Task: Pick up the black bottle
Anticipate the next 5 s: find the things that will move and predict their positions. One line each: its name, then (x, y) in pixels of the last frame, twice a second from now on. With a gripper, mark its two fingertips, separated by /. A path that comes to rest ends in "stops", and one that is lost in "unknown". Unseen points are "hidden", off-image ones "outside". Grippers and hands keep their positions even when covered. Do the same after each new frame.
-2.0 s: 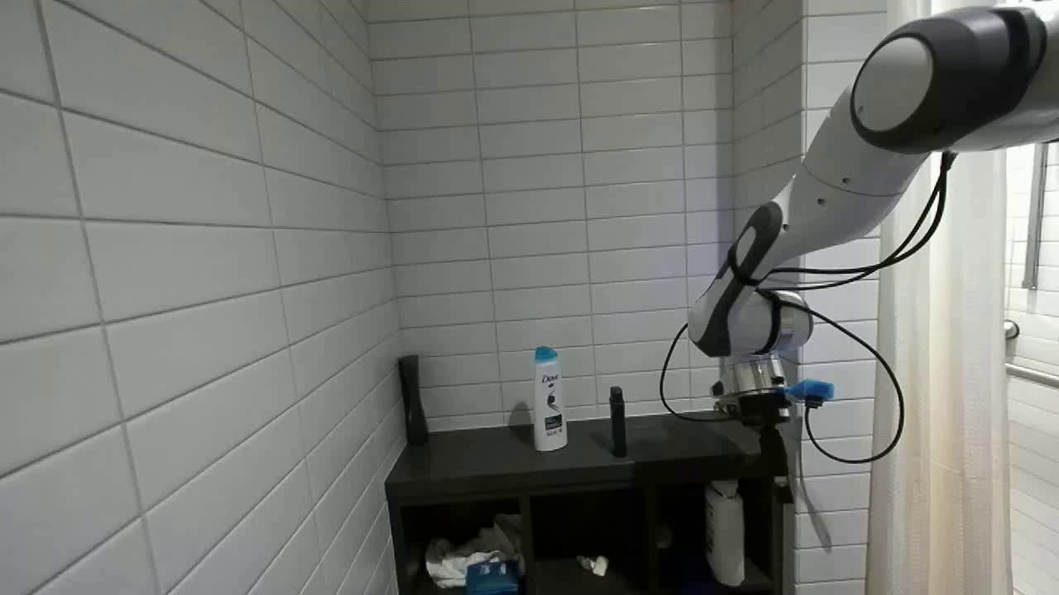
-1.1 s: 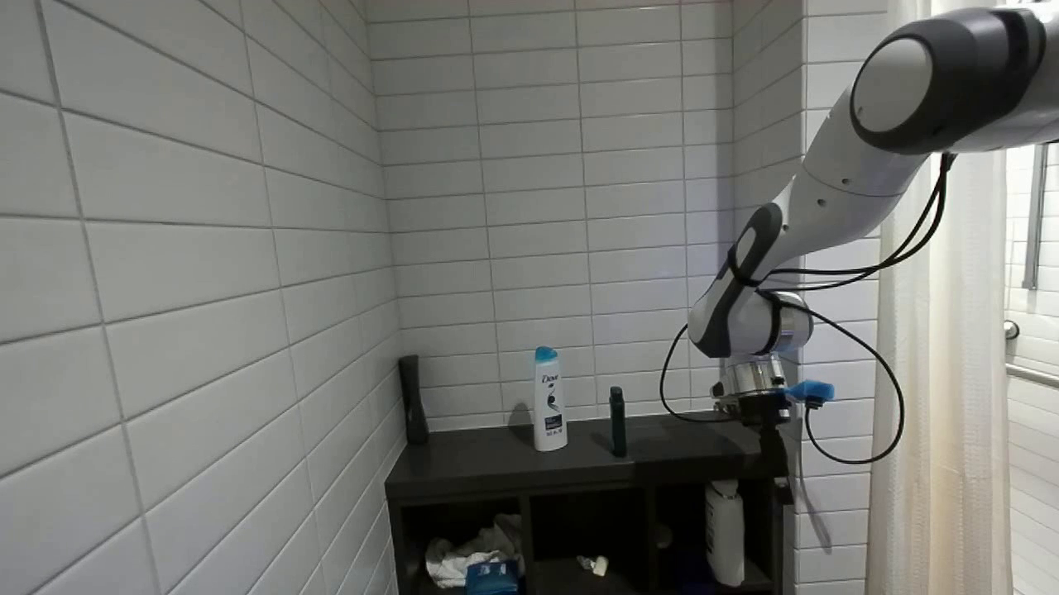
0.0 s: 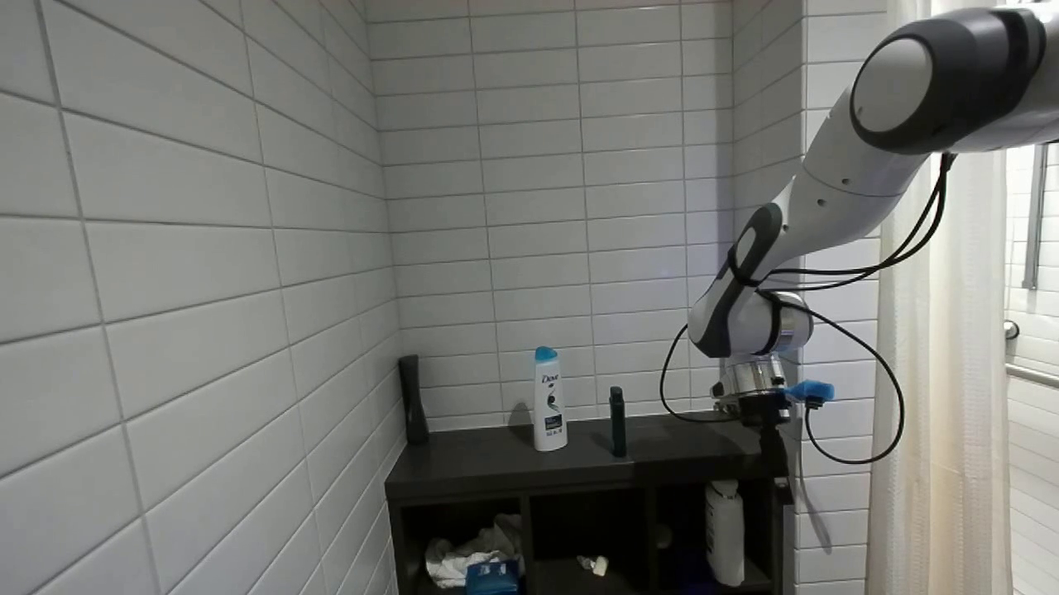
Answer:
gripper: (785, 499)/(787, 505) (785, 499)/(787, 505) (785, 499)/(787, 505) (785, 499)/(787, 505) (785, 499)/(787, 505) (780, 495)/(783, 504) (760, 469)/(773, 491) (763, 444)/(780, 475) (772, 437)/(791, 471) (756, 426)/(776, 460) (707, 376)/(731, 409)

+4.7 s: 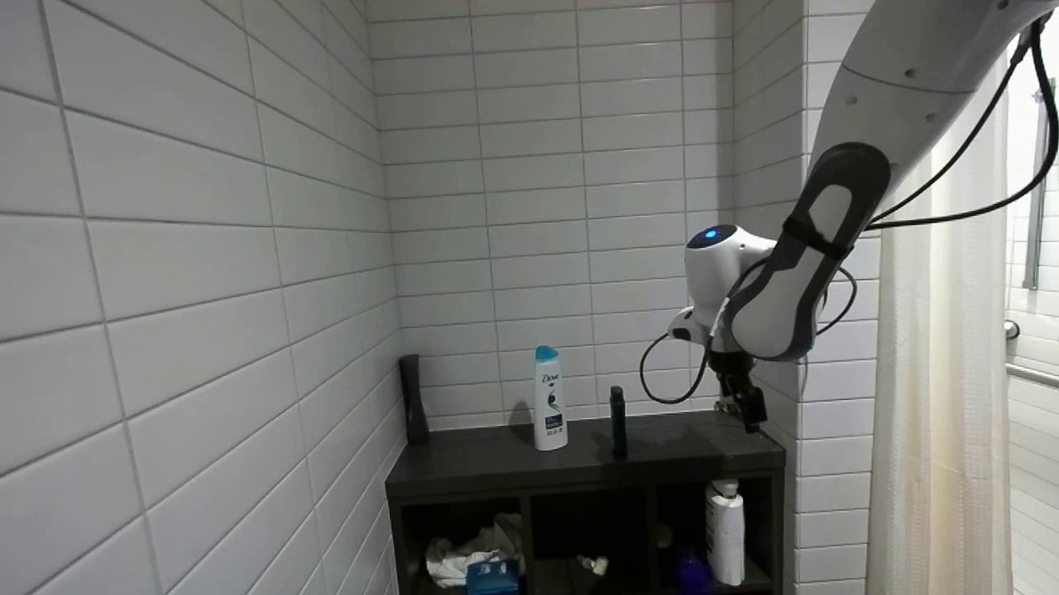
gripper: (729, 397)/(752, 430) (696, 369)/(720, 403) (659, 354)/(685, 390) (655, 368)/(682, 405) (642, 358)/(668, 396) (626, 361)/(653, 400) (625, 363)/(652, 402) (648, 391)/(670, 430) (630, 393)/(646, 433) (627, 363)/(635, 404) (626, 363)/(633, 405)

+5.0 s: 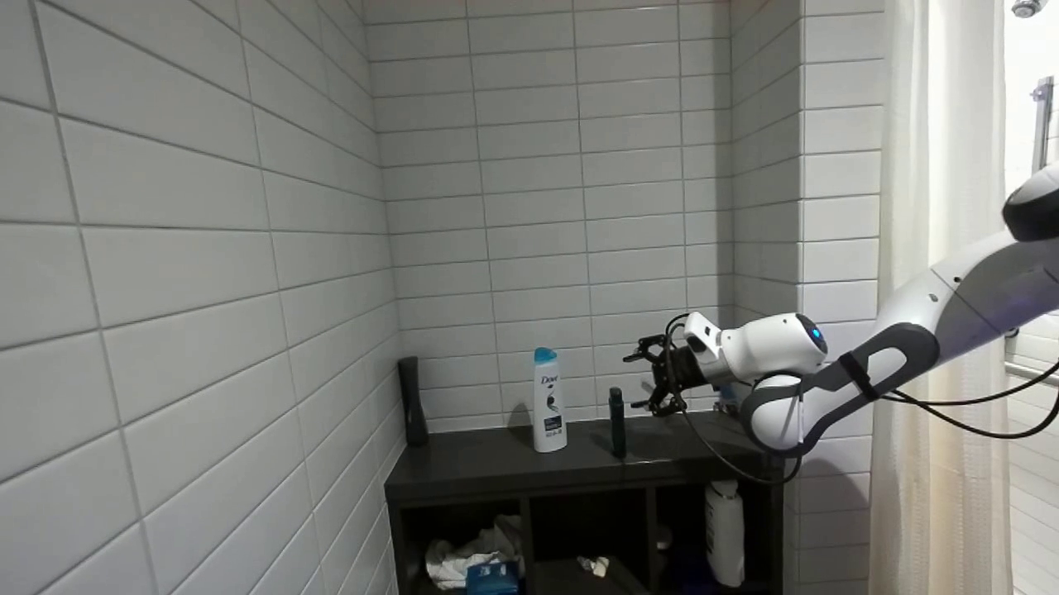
gripper: (626, 363)/(633, 405) (618, 367)/(624, 410) (607, 380)/(612, 423) (607, 380)/(612, 424) (607, 382)/(612, 425) (603, 395)/(609, 439) (610, 402)/(617, 442) (612, 415)/(615, 431) (613, 424)/(613, 424) (619, 418)/(624, 433) (621, 419)/(643, 454)

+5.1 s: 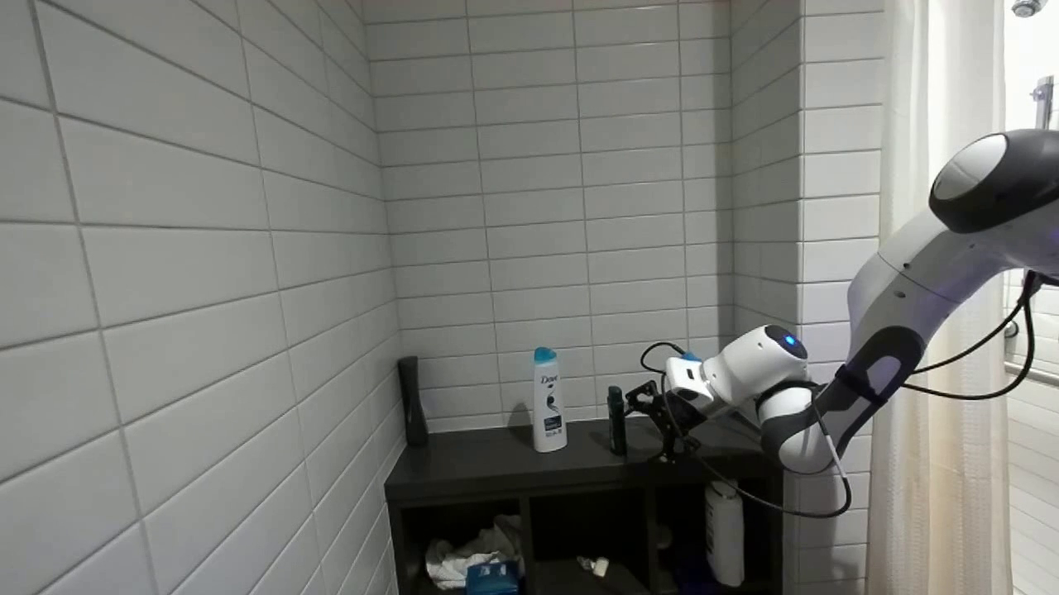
gripper: (622, 419)/(648, 457) (651, 442)/(687, 471) (662, 443)/(701, 467) (663, 447)/(703, 468) (662, 454)/(703, 468) (640, 408)/(678, 419) (645, 423)/(684, 434) (653, 421)/(691, 431) (616, 412)/(653, 414) (606, 417)/(643, 415) (607, 417)/(644, 415)

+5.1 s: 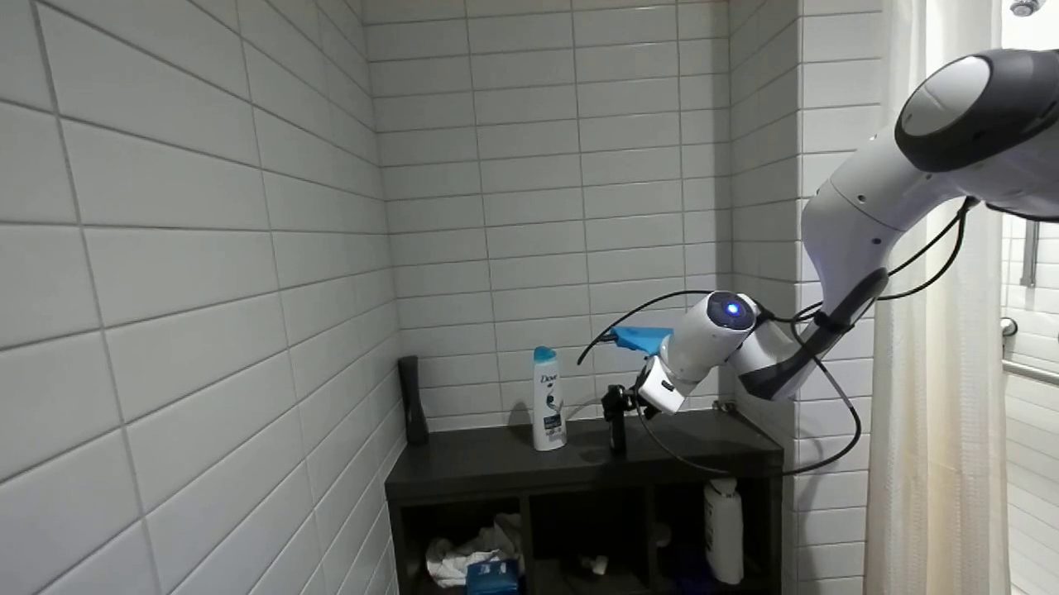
small black bottle: (617, 420) (617, 420) (617, 420) (619, 420) (619, 420) (613, 401) (599, 366) (588, 345) (597, 332) (611, 320) (621, 336)
gripper: (607, 417)/(644, 415) (612, 414)/(649, 413) (609, 400)/(642, 392) (604, 400)/(619, 395) (606, 403)/(615, 400) (601, 387)/(609, 384) (584, 347)/(592, 342) (574, 332)/(582, 326) (583, 317)/(591, 310) (599, 303)/(607, 296) (605, 323)/(613, 315)

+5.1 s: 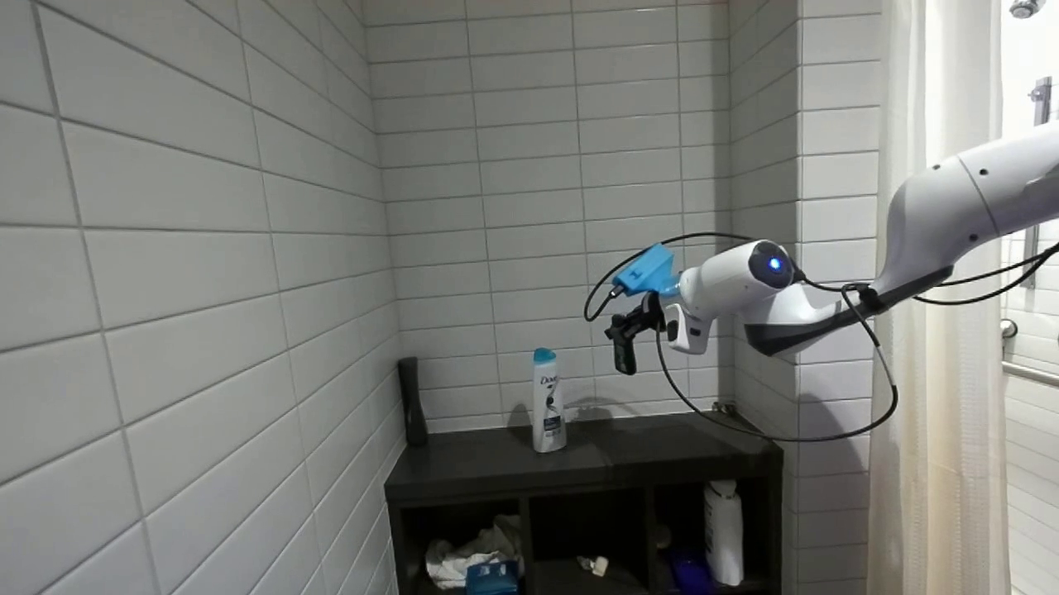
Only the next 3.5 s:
small black bottle: (624, 344) (628, 366) (619, 371) (616, 374) (613, 391) (605, 419) (599, 430) (599, 430)
gripper: (609, 333)/(617, 326) (614, 353)/(622, 346) (604, 360)/(611, 354) (603, 361)/(610, 354) (601, 362)/(608, 356) (605, 366)/(620, 353) stops

